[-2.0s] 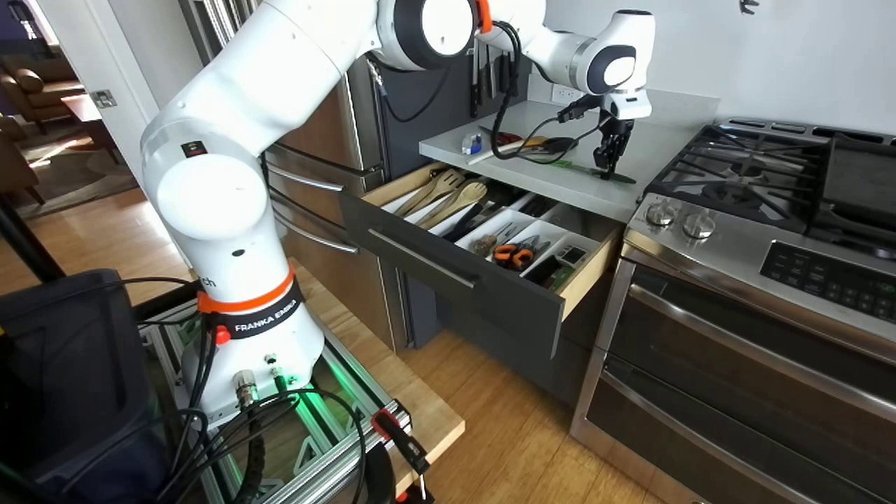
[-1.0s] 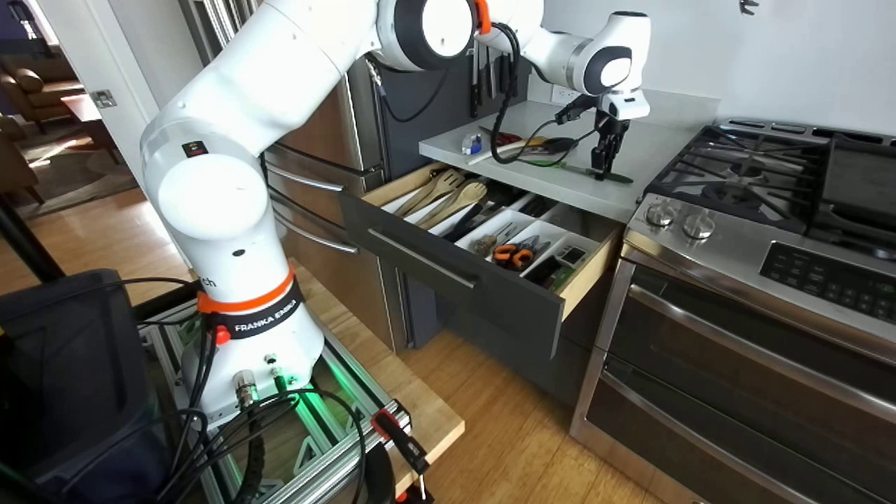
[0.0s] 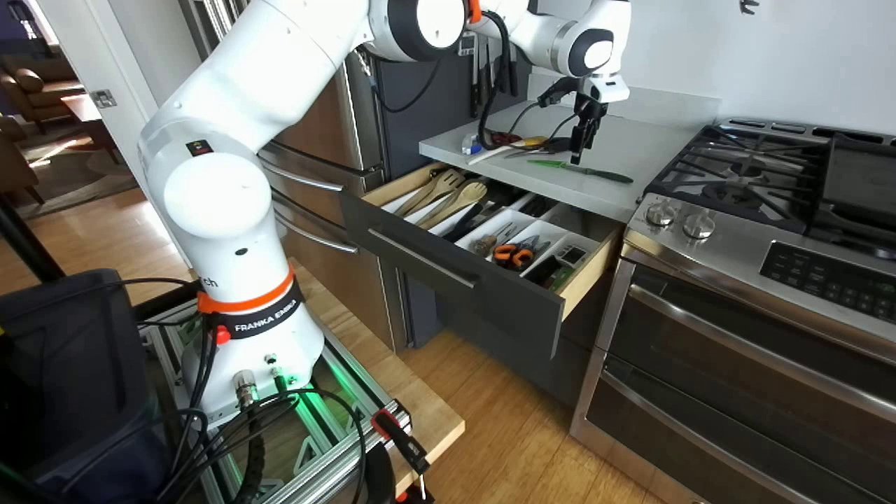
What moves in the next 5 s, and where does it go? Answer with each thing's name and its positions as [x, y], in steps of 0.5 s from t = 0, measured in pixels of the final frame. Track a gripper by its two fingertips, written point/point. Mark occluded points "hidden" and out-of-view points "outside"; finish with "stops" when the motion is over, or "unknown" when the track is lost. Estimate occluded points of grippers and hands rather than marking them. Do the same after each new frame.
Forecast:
green knife with black handle: [582, 171] [582, 171] [582, 171] [582, 171] [583, 171] [584, 171] [591, 173] [594, 174] [598, 174] [603, 174] [606, 174]
gripper: [578, 164]/[589, 150] [557, 160]/[570, 147] [553, 162]/[566, 150] [552, 167]/[565, 156] [556, 168]/[560, 163] [557, 168]/[562, 164] [564, 170]/[568, 166] [569, 172]/[573, 167] [571, 173]/[575, 168] [580, 176]/[584, 171] [582, 177]/[586, 172]

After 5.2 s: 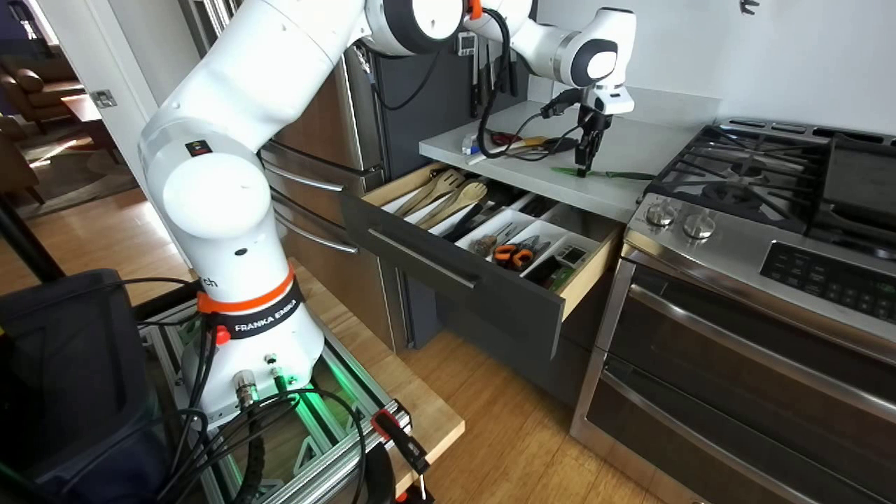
gripper: [583, 177]/[587, 172] [590, 176]/[594, 171] [593, 176]/[596, 171] [596, 175]/[599, 169] [597, 174]/[600, 169] [598, 173]/[601, 168] [599, 169]/[602, 163] [589, 163]/[594, 159] [574, 164]/[581, 160] [576, 152]/[587, 142] [574, 120]/[574, 108]

